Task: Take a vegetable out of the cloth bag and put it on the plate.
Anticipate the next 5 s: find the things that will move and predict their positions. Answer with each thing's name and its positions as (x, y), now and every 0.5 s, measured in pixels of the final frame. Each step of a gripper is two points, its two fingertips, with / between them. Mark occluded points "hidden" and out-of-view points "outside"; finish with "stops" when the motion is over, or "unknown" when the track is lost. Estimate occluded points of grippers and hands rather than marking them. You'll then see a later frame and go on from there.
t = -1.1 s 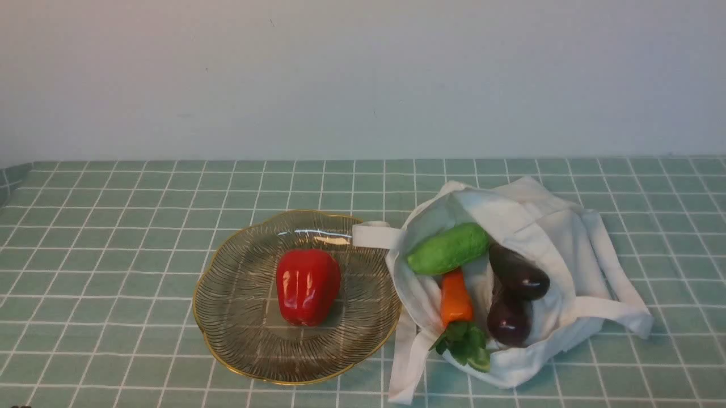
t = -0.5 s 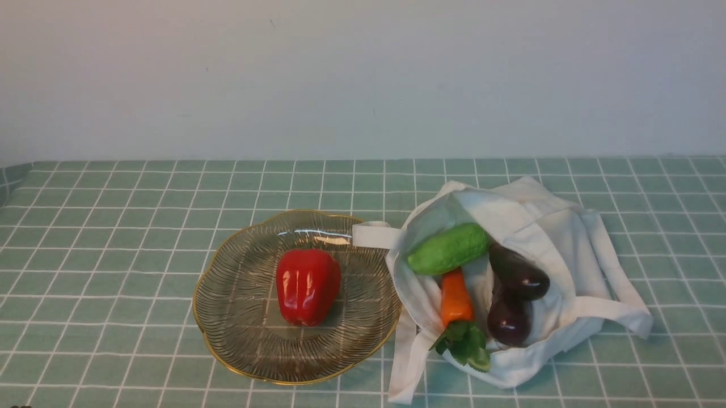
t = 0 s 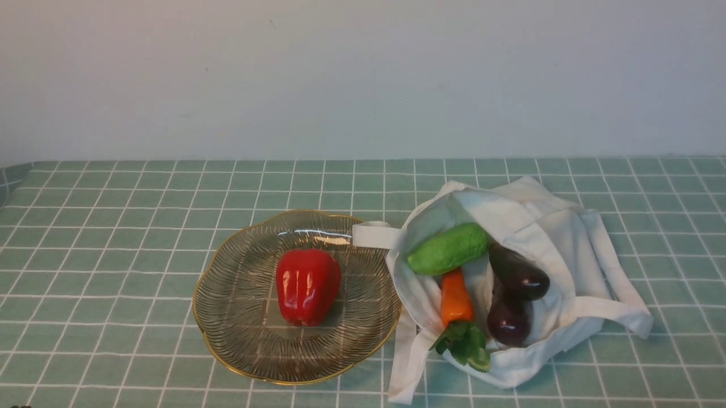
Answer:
long purple eggplant: (518, 272) (518, 272) (518, 272) (518, 272) (518, 272) (518, 272) (518, 272) (520, 266) (505, 228) (355, 249) (346, 258)
robot's right gripper: outside outside outside outside (672, 327)/(675, 327) (527, 258)/(566, 256) (497, 288)/(543, 293) (506, 297)/(539, 300) (530, 257)/(565, 259) (366, 302)/(396, 293) (350, 274)/(379, 268)

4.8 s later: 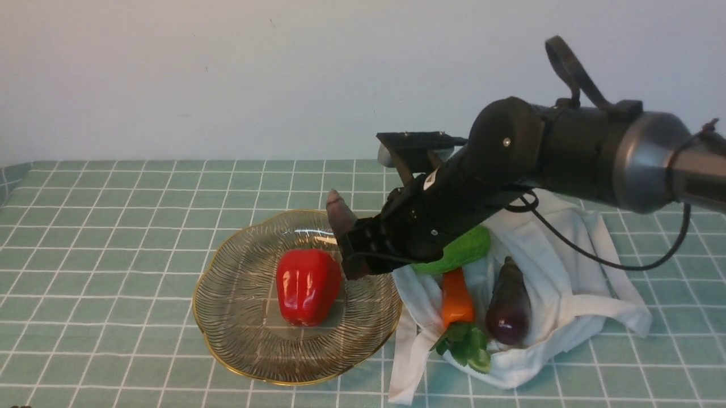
long purple eggplant: (347, 236) (344, 304) stops
robot's right gripper: (351, 270)/(380, 264) (342, 299)/(392, 287) (374, 190)/(404, 181) (680, 230)/(680, 230) outside outside outside outside outside stops

